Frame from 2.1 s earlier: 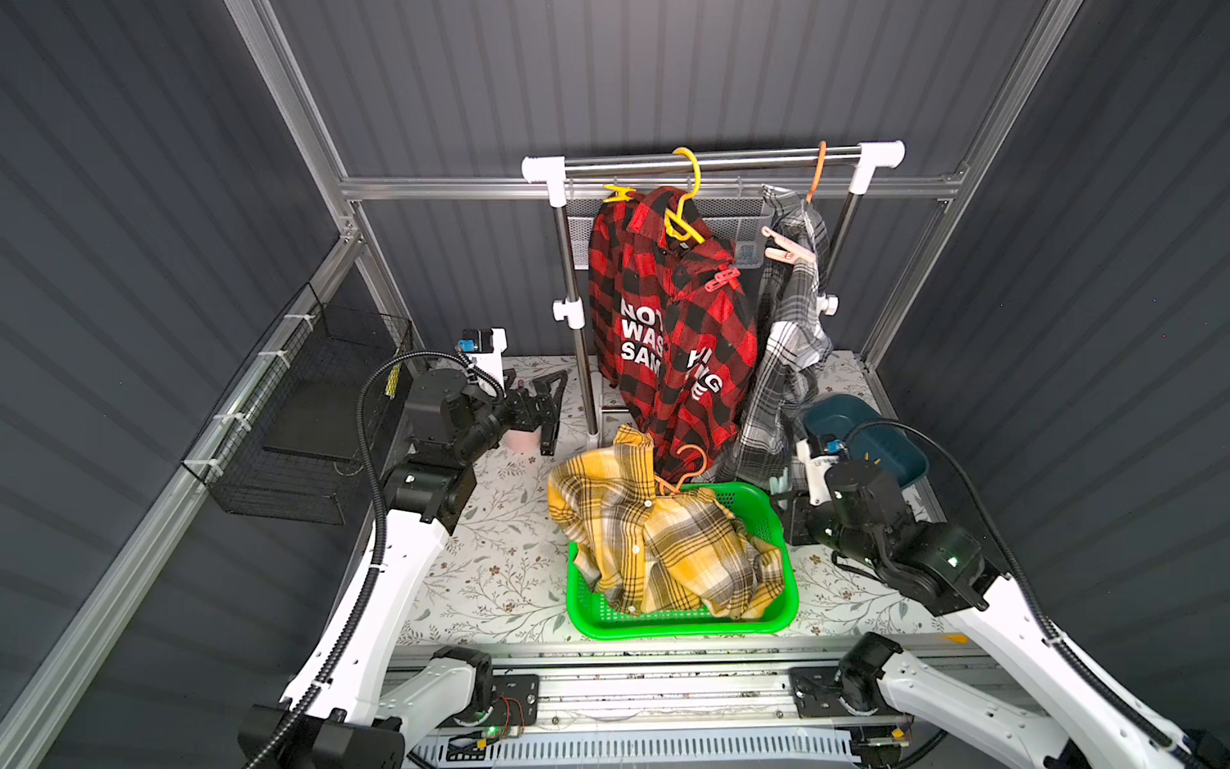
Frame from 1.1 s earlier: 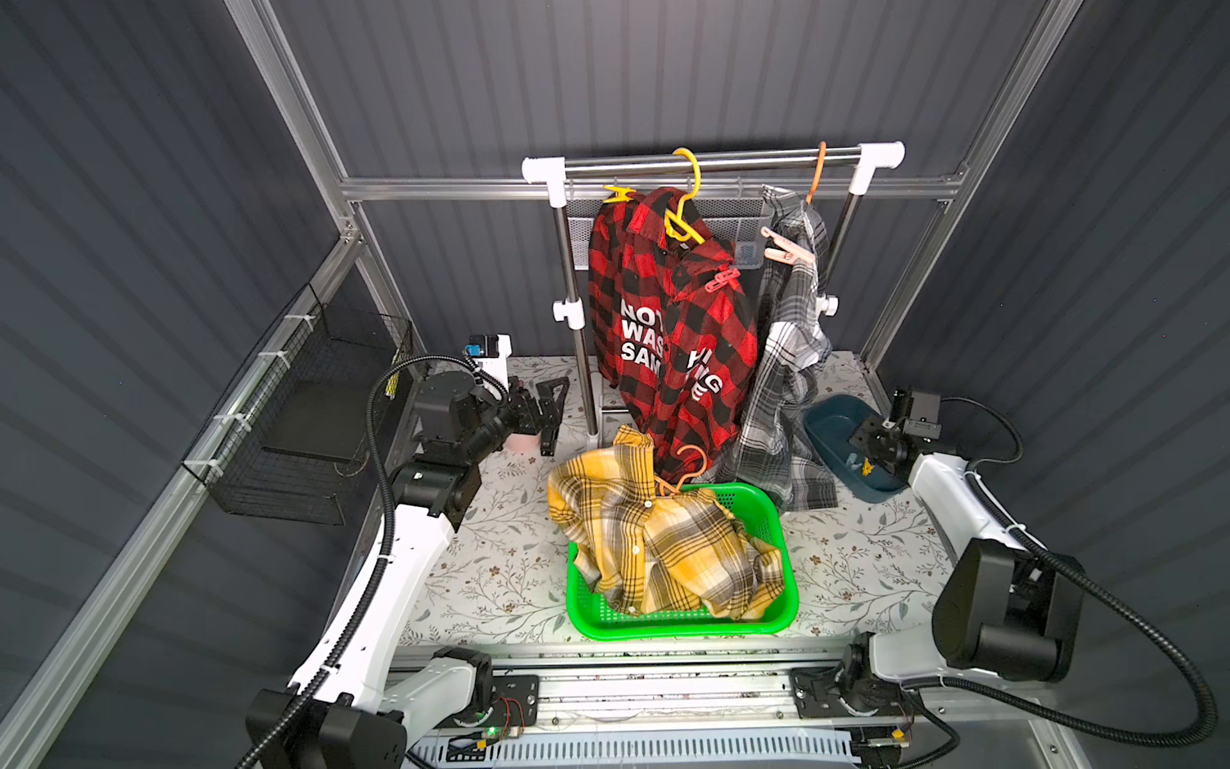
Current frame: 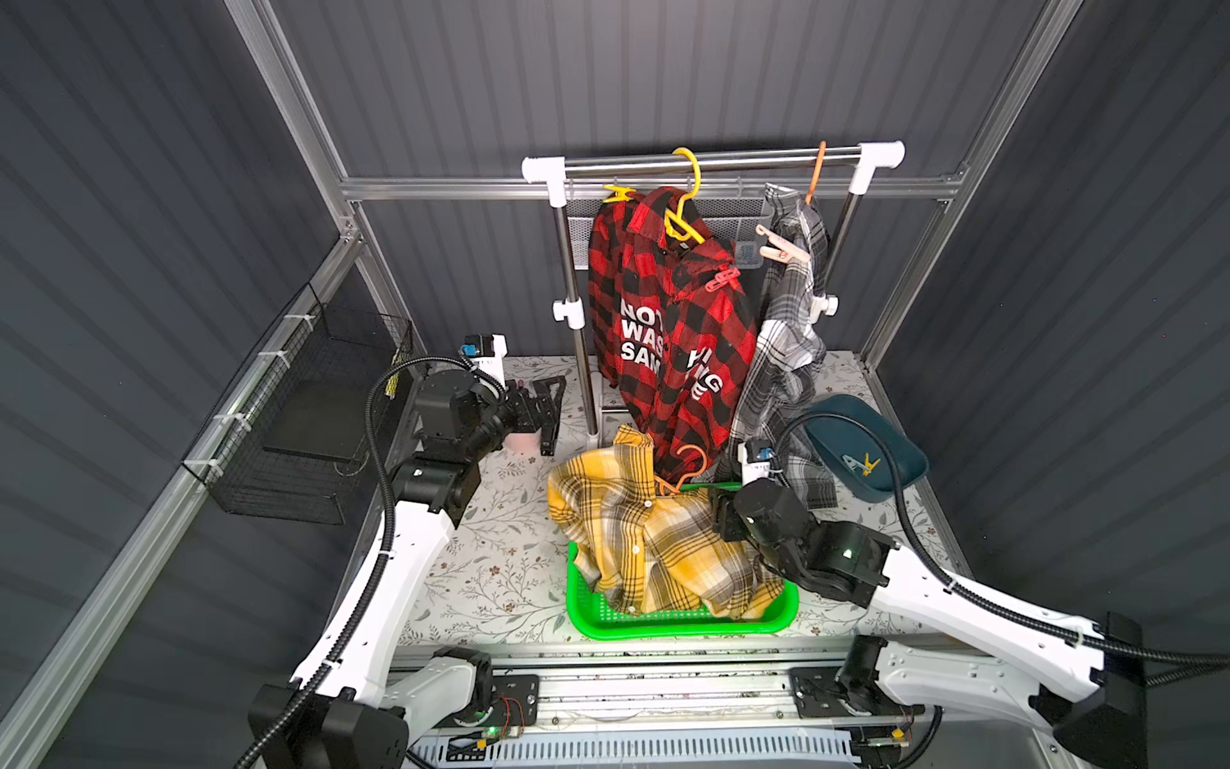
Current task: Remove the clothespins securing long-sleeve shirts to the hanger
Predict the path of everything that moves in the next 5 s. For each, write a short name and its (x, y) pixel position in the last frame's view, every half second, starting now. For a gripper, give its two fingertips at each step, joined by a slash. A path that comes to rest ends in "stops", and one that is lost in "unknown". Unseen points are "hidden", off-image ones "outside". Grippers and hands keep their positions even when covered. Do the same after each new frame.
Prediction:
robot's left gripper: (517, 383)/(562, 380) (531, 388)/(573, 388) (535, 389)/(576, 390) (603, 458)/(630, 463) (611, 502)/(637, 503) (612, 506)/(638, 507) (613, 506)/(639, 507) (606, 461)/(636, 466) (601, 442)/(635, 447) (620, 449)/(654, 459) (634, 464)/(648, 469)
robot's right gripper: (712, 489)/(745, 486) (685, 464)/(713, 468) (683, 462)/(708, 469) (686, 468)/(711, 477) (678, 465)/(701, 474) (672, 459)/(690, 466) (665, 466)/(677, 466) (668, 463)/(669, 463) (671, 467)/(672, 465) (666, 476)/(667, 474) (665, 478)/(666, 476)

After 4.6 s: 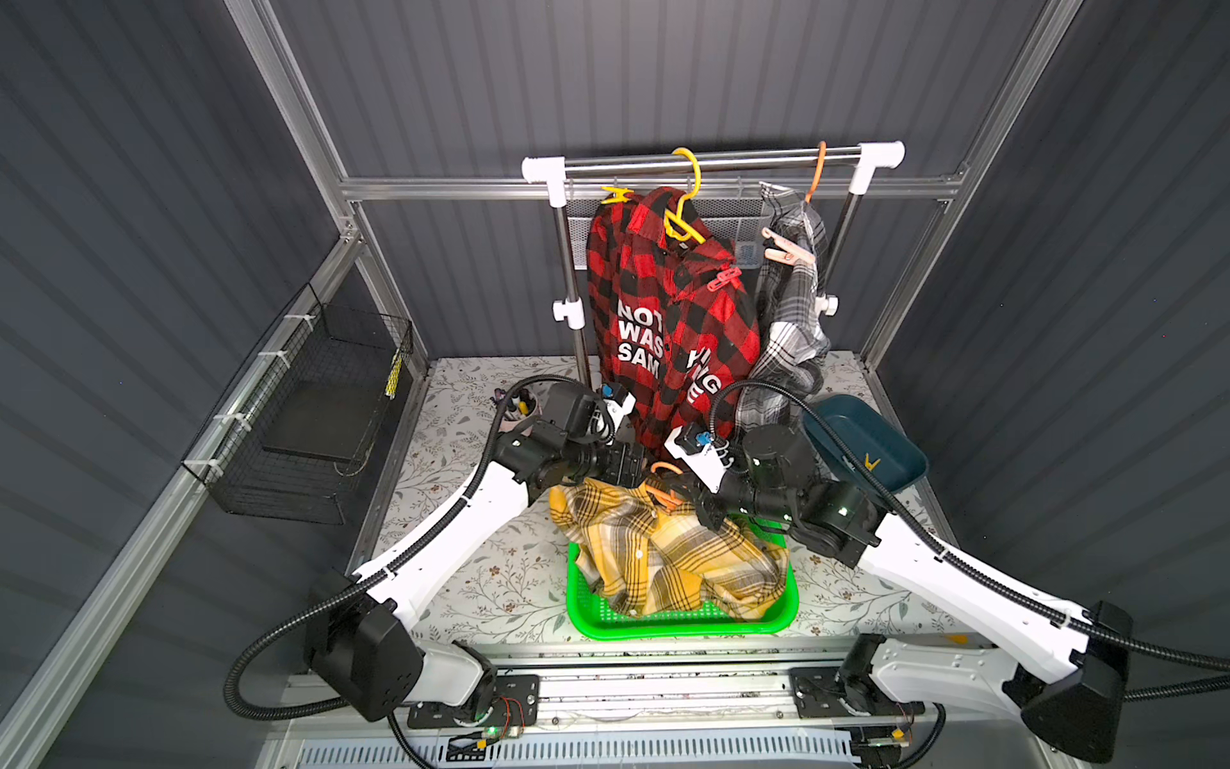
orange plastic hanger: (661, 500) (661, 500) (667, 494) (674, 484) (680, 475) (684, 470) (682, 471) (674, 470) (651, 468) (624, 446) (597, 424)
robot's left gripper: (623, 455)/(657, 465) (636, 465)/(644, 468) (618, 450)/(620, 451) (576, 444)/(578, 444) (589, 472)/(591, 472) (653, 533)/(656, 534) (626, 456)/(668, 459) (626, 442)/(655, 428) (650, 431)/(662, 422) (654, 408)/(655, 408) (589, 365)/(589, 364)
robot's right gripper: (665, 479)/(666, 477) (665, 478)/(666, 476) (678, 472)/(679, 470) (708, 466)/(709, 464) (723, 453)/(724, 452) (702, 445)/(704, 444) (701, 444)/(703, 443) (691, 445)/(692, 443) (674, 452)/(675, 450) (665, 472)/(684, 446) (667, 514)/(689, 492)

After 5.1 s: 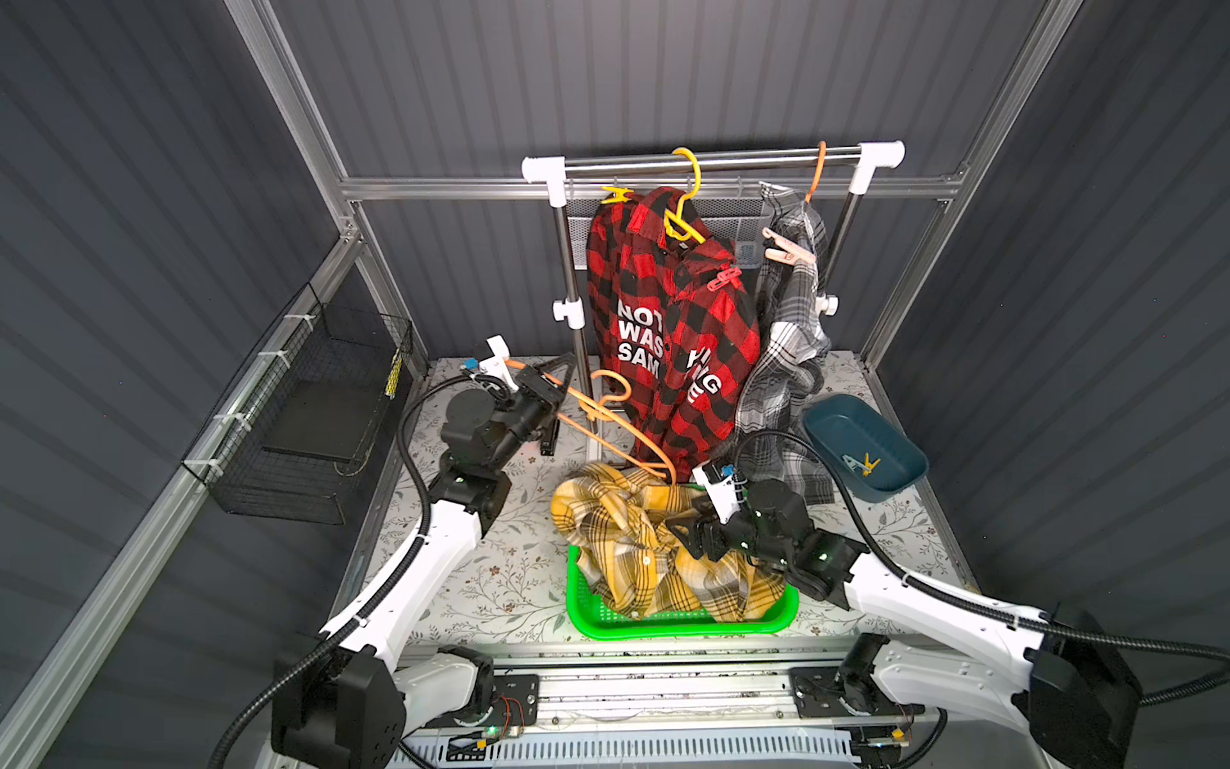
orange plastic hanger: (594, 421) (572, 398) (578, 402) (578, 402) (592, 388) (631, 348) (671, 308) (636, 241) (609, 242) (589, 251) (595, 258)
robot's left gripper: (575, 358)/(575, 357) (517, 345)/(516, 343) (522, 347)/(522, 346) (522, 345)/(521, 344) (536, 352)/(516, 329) (496, 352)/(511, 331) (472, 382)/(506, 359) (474, 394)/(510, 372) (481, 410)/(516, 387) (513, 457)/(542, 431) (539, 467)/(565, 442)
robot's right gripper: (668, 521)/(691, 502) (695, 503)/(721, 484) (662, 456)/(687, 430) (628, 441)/(645, 420) (642, 442)/(646, 438) (721, 410)/(727, 406) (723, 354)/(731, 351) (681, 287)/(688, 284) (646, 291)/(653, 287) (617, 396)/(667, 364) (638, 525)/(672, 509)

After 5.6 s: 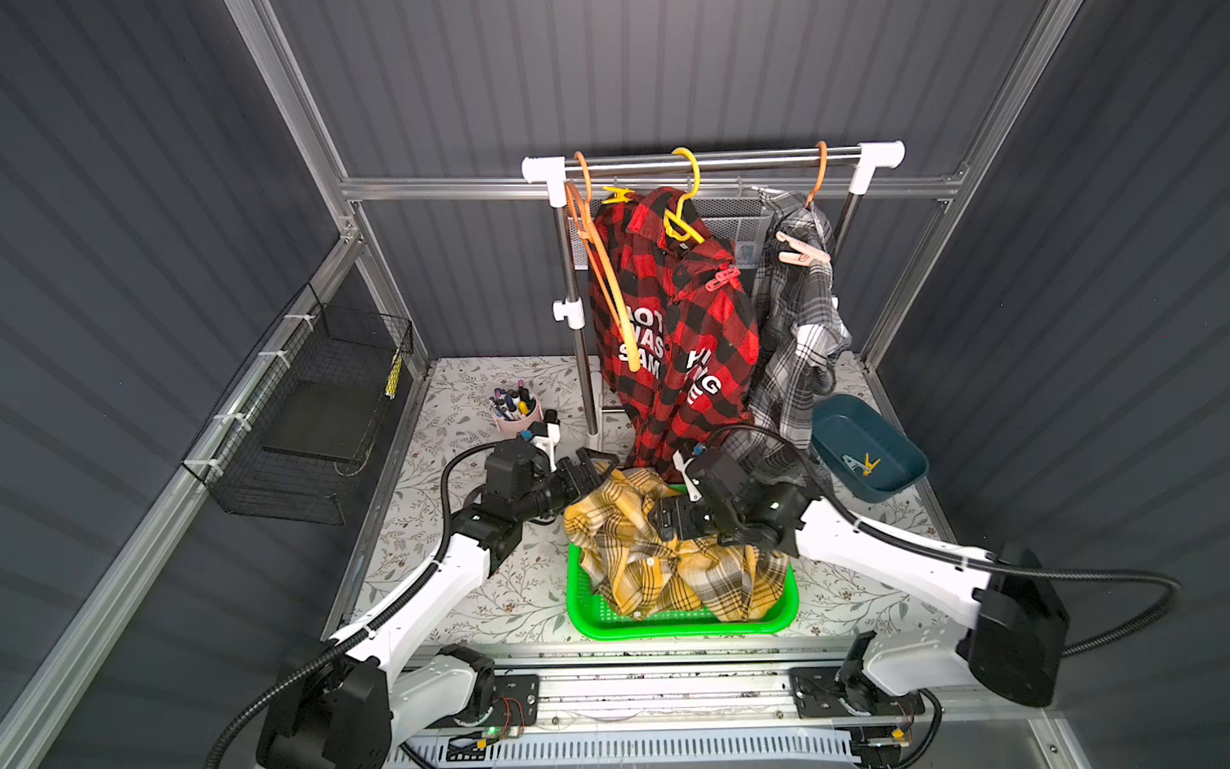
red plaid shirt with white lettering: (671, 331) (671, 331) (671, 331) (671, 331) (673, 330) (677, 329) (680, 329) (693, 329) (701, 339) (696, 381) (672, 443)
yellow plastic hanger: (680, 227) (680, 227) (680, 227) (680, 227) (683, 222) (685, 217) (688, 211) (704, 207) (712, 229) (693, 297) (644, 394)
yellow clothespin: (617, 194) (617, 194) (617, 194) (617, 194) (619, 193) (621, 192) (623, 190) (637, 189) (640, 208) (625, 279) (583, 386)
red clothespin: (723, 279) (723, 279) (723, 279) (723, 279) (726, 272) (730, 263) (734, 254) (752, 249) (763, 274) (746, 336) (697, 418)
robot's left gripper: (592, 480)/(618, 460) (648, 522)/(681, 510) (648, 534)/(682, 523) (645, 521)/(681, 515) (635, 478)/(674, 479) (597, 438)/(645, 441) (573, 424)/(620, 422) (579, 425)/(624, 421) (580, 429)/(622, 422) (564, 430)/(603, 418) (540, 464)/(576, 445)
robot's right gripper: (651, 517)/(691, 509) (711, 451)/(754, 448) (732, 412)/(775, 407) (723, 344)/(762, 336) (719, 309)/(746, 303) (723, 303)/(729, 301) (734, 280)/(740, 279) (753, 281)/(759, 279) (768, 281)/(775, 278) (757, 352)/(763, 349) (704, 448)/(709, 443)

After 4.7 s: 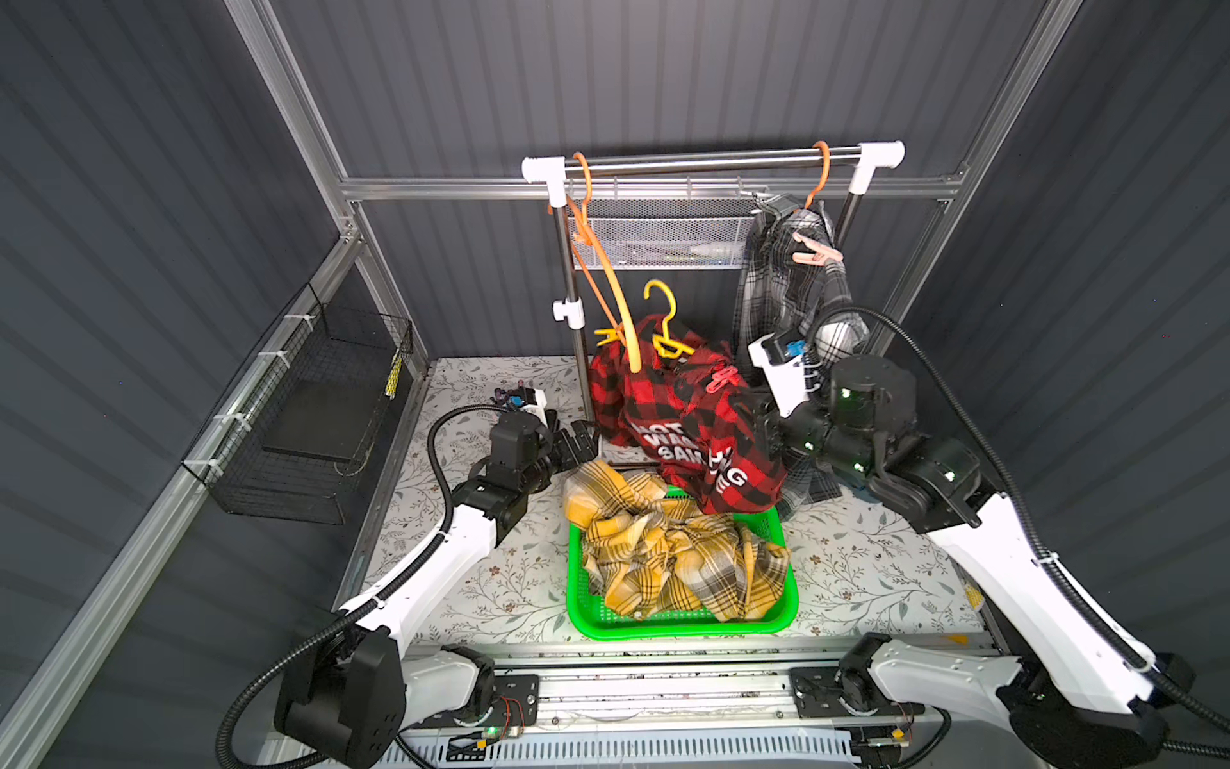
red plaid shirt with white lettering: (686, 415) (663, 461) (634, 425) (617, 407) (600, 384) (586, 357) (590, 363) (630, 437) (643, 473) (648, 496) (654, 507)
yellow plastic hanger: (671, 348) (627, 425) (598, 383) (582, 351) (564, 308) (545, 251) (548, 242) (603, 319) (632, 361) (651, 391) (667, 405)
yellow clothespin: (609, 335) (565, 421) (511, 377) (480, 348) (448, 307) (418, 253) (418, 246) (502, 310) (545, 349) (573, 378) (595, 390)
red clothespin: (723, 379) (680, 444) (675, 408) (671, 379) (664, 338) (656, 283) (661, 275) (688, 350) (704, 391) (716, 421) (728, 434)
robot's left gripper: (559, 439)/(598, 426) (534, 478)/(568, 455) (523, 458)/(553, 434) (535, 410)/(554, 392) (566, 369)/(583, 361) (588, 341)/(603, 340) (635, 350)/(647, 353) (656, 430)/(673, 428) (611, 481)/(640, 473) (547, 481)/(585, 466) (524, 475)/(567, 462)
robot's right gripper: (731, 397)/(736, 393) (693, 458)/(697, 453) (683, 424)/(687, 418) (684, 402)/(687, 396) (667, 358)/(671, 351) (665, 291)/(669, 284) (668, 277)/(672, 270) (693, 367)/(696, 363) (721, 435)/(725, 431) (725, 443)/(729, 440) (736, 449)/(740, 445)

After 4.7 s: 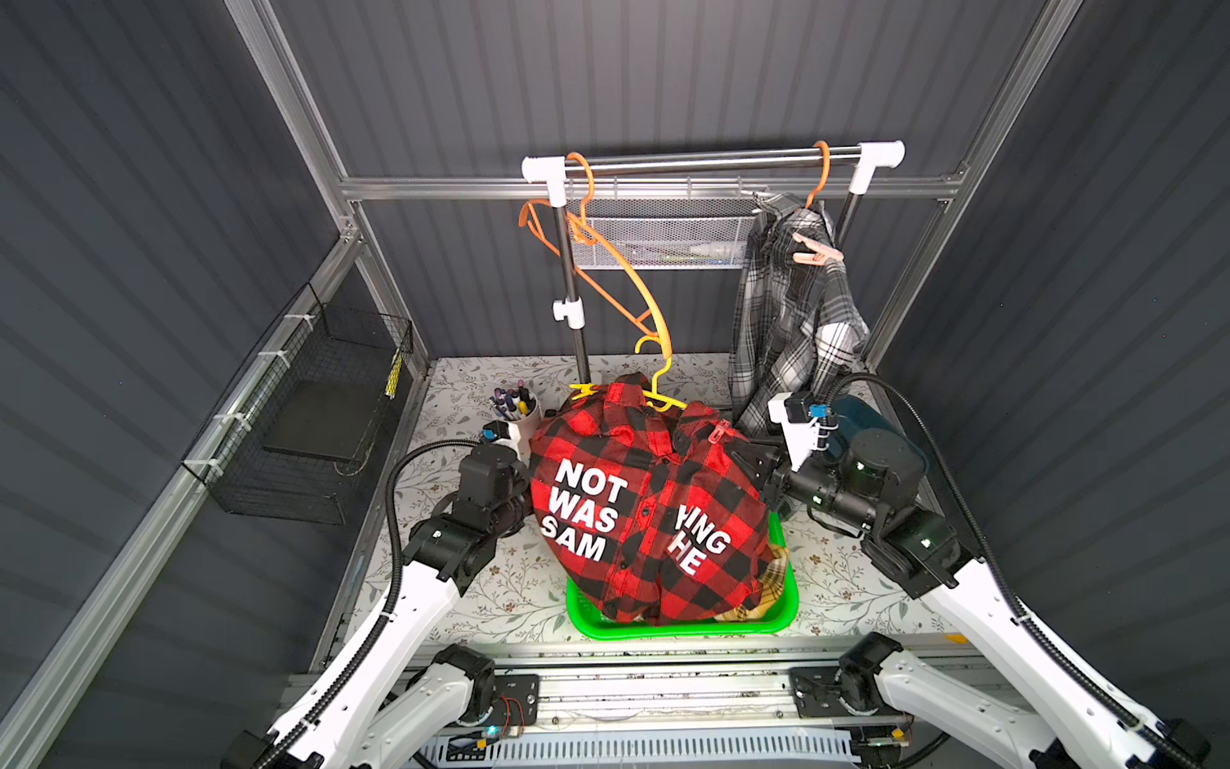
red plaid shirt with white lettering: (650, 506) (657, 508) (660, 512) (664, 518) (661, 535) (656, 544) stops
yellow plastic hanger: (659, 404) (673, 406) (678, 412) (675, 419) (649, 443) (629, 458) stops
yellow clothespin: (584, 390) (602, 390) (611, 400) (613, 408) (594, 433) hidden hidden hidden (549, 462) stops
red clothespin: (721, 433) (732, 434) (732, 439) (731, 443) (707, 462) (682, 473) (671, 473) (684, 465) stops
robot's left gripper: (534, 479)/(574, 465) (508, 470)/(552, 455) (492, 466)/(530, 445) (530, 428)/(556, 415) (577, 415)/(603, 411) (610, 429)/(640, 431) (627, 421)/(636, 423) (641, 417)/(643, 418) (642, 424)/(644, 425) stops
robot's right gripper: (727, 445)/(731, 442) (742, 447)/(746, 444) (743, 452)/(747, 448) (743, 455)/(748, 452) (718, 477)/(721, 473) (691, 488)/(694, 484) (683, 485)/(686, 481) (691, 489)/(712, 462) (706, 486)/(730, 449) (686, 480)/(708, 441) (674, 474)/(694, 436)

